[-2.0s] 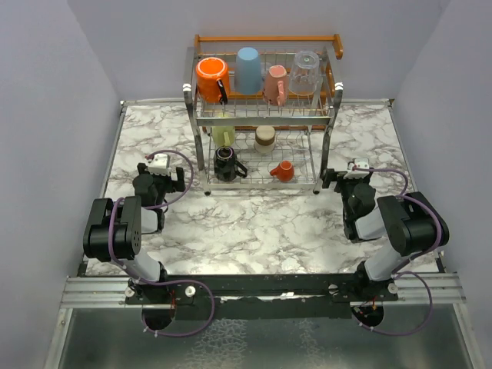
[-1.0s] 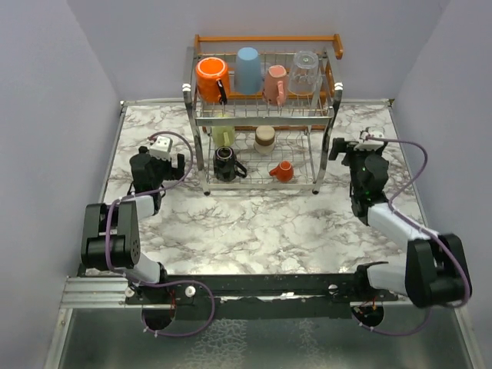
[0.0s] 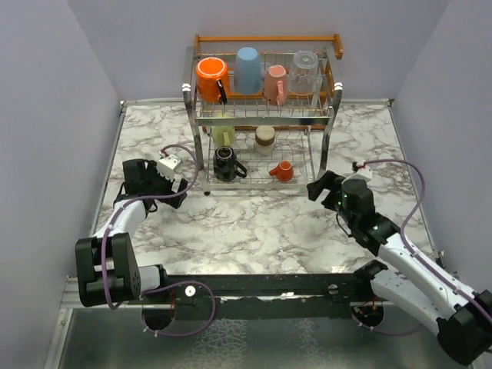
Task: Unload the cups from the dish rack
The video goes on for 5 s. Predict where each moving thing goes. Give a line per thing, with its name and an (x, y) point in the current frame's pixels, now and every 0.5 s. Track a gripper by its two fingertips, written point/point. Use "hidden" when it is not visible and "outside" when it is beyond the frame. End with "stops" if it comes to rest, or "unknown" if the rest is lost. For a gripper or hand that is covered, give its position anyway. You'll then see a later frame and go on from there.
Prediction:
small orange cup: (283, 171) hidden hidden hidden hidden hidden (283, 171) (275, 185) (242, 217) (220, 221) (210, 219)
robot's left gripper: (165, 181)/(186, 194) (167, 185)/(187, 200) (168, 185)/(187, 202) (169, 185)/(188, 203) (169, 185)/(188, 204) (169, 186)/(188, 204) (172, 190)/(190, 209) (184, 190)/(198, 214) (198, 192)/(207, 219) (203, 199)/(210, 225) (209, 208)/(210, 214)
robot's right gripper: (310, 184)/(331, 192) (275, 176)/(298, 181) (272, 168)/(296, 173) (273, 162)/(297, 167) (275, 162)/(297, 166) (281, 163)/(294, 165) (281, 159)/(296, 162) (272, 169)/(286, 172) (234, 205)/(243, 208) (208, 212)/(213, 217) (201, 209)/(202, 215)

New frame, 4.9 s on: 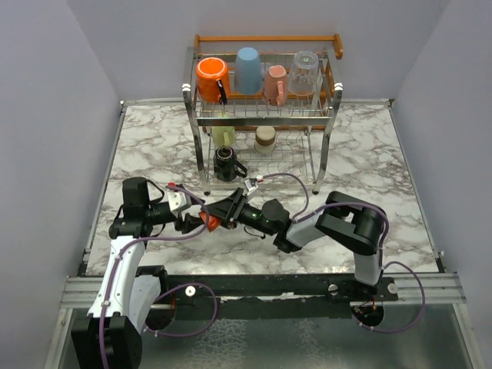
small orange cup: (210, 220) (208, 217) (169, 195) (165, 169) (176, 152) (184, 145) stops
cream cup with brown band: (265, 139) (265, 139) (265, 139) (265, 139) (265, 139) (265, 139) (265, 139) (265, 139) (265, 139) (267, 139) (277, 142)
robot's left gripper: (206, 202)/(210, 218) (208, 204)/(208, 207) (167, 183)/(169, 185) (149, 167)/(151, 168) (174, 145)/(176, 146) (177, 144)/(179, 145) (167, 136)/(183, 142) (142, 159)/(164, 169) (153, 176)/(172, 189) (154, 180)/(172, 196) (161, 188)/(177, 206)
robot's right gripper: (201, 211)/(204, 216) (200, 206)/(200, 213) (226, 188)/(238, 191) (244, 183)/(267, 182) (255, 179)/(280, 177) (257, 181)/(282, 180) (262, 178)/(288, 178) (261, 155)/(288, 156) (258, 138)/(284, 139) (258, 135)/(282, 135) (268, 141)/(286, 141)

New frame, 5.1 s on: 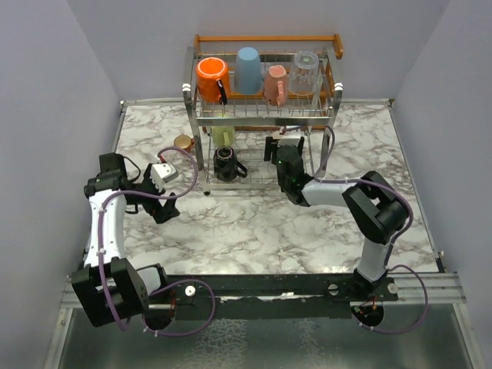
cream cup with brown band: (281, 143) (268, 163) (243, 193) (229, 206) (218, 201) (209, 195) (165, 180) (164, 176) (178, 165) stops
robot's left gripper: (167, 191)/(180, 212) (189, 197)/(197, 224) (205, 183)/(213, 211) (211, 187)/(216, 218) (213, 190)/(216, 203) (204, 186)/(205, 188) (150, 177)/(152, 178) (154, 171)/(156, 172) (170, 165)/(171, 166) (167, 157)/(177, 163) (149, 147)/(161, 153)
robot's right gripper: (270, 143)/(288, 143) (258, 160)/(276, 159) (239, 193)/(250, 192) (231, 199)/(234, 205) (222, 194)/(221, 202) (222, 192)/(225, 201) (246, 187)/(263, 192) (251, 175)/(274, 176) (255, 178)/(279, 178) (255, 179)/(278, 179) (246, 176)/(270, 172)

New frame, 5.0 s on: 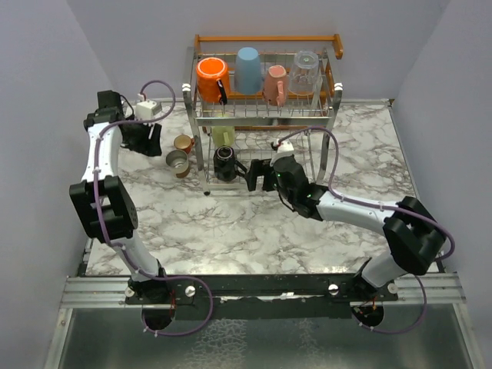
black mug: (228, 164) (227, 164) (226, 162) (226, 159) (235, 161) (241, 162) (248, 187) (232, 204) (225, 206) (218, 209) (176, 205)
robot's left gripper: (149, 148)/(161, 153) (164, 165)/(172, 169) (170, 166)/(179, 170) (159, 166)/(176, 181) (174, 185)/(187, 205) (191, 183)/(202, 206) (207, 187)/(215, 214) (213, 193)/(218, 222) (215, 198)/(217, 207) (210, 195)/(211, 197) (166, 191)/(167, 193)
robot's right gripper: (246, 176)/(270, 171) (234, 179)/(254, 167) (229, 174)/(244, 164) (233, 169)/(238, 166) (243, 172)/(245, 171) (249, 173)/(252, 172) (256, 199)/(259, 199) (240, 220)/(241, 220) (230, 223)/(230, 224) (224, 222)/(228, 224) (244, 198)/(261, 198)

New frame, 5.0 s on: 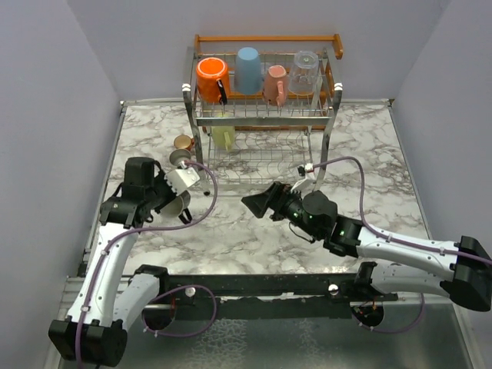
black mug: (175, 204) (137, 189) (143, 158) (154, 142) (160, 142) (157, 141) (155, 137) stops
pale yellow-green mug: (223, 131) (223, 131) (223, 131) (223, 131) (223, 131) (223, 131) (223, 131) (223, 131) (227, 131) (242, 141) (256, 153)
robot's left gripper: (165, 191)/(166, 192) (129, 186)/(131, 187) (133, 154)/(134, 154) (144, 137)/(145, 138) (143, 133)/(158, 139) (133, 132)/(148, 138) (132, 130)/(143, 133) (136, 127)/(149, 130) (130, 127)/(148, 133) (147, 154)/(163, 164) (170, 178)/(182, 197)
robot's right gripper: (244, 198)/(262, 197) (247, 188)/(271, 187) (246, 183)/(271, 181) (249, 178)/(274, 176) (234, 158)/(260, 156) (222, 149)/(246, 144) (222, 149)/(243, 144) (218, 144)/(237, 141) (229, 145)/(231, 144) (245, 156)/(248, 155) (259, 169)/(262, 169)

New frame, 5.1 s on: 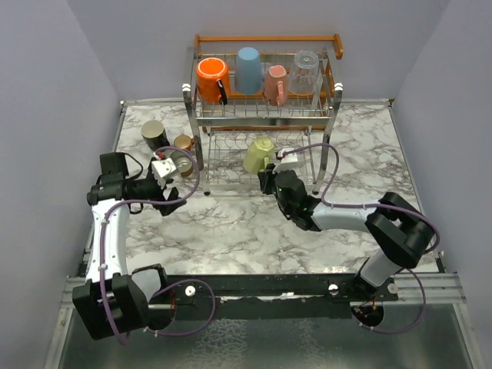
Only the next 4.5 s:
pale yellow-green mug: (258, 155) (256, 171) (240, 197) (230, 200) (222, 208) (163, 198) (147, 181) (155, 167) (158, 165) (158, 165)
robot's left gripper: (175, 180)/(187, 200) (206, 186)/(212, 211) (220, 188)/(224, 213) (217, 194)/(218, 198) (213, 197)/(213, 199) (140, 192)/(141, 193) (134, 173)/(134, 174) (143, 160)/(145, 162) (137, 148)/(148, 157) (131, 130)/(152, 147)
robot's right gripper: (260, 172)/(263, 172) (255, 190)/(257, 190) (239, 217)/(240, 218) (227, 220)/(227, 222) (226, 221)/(227, 227) (255, 214)/(262, 215) (258, 219)/(269, 220) (261, 219)/(272, 219) (262, 220)/(273, 220) (259, 185)/(277, 182)

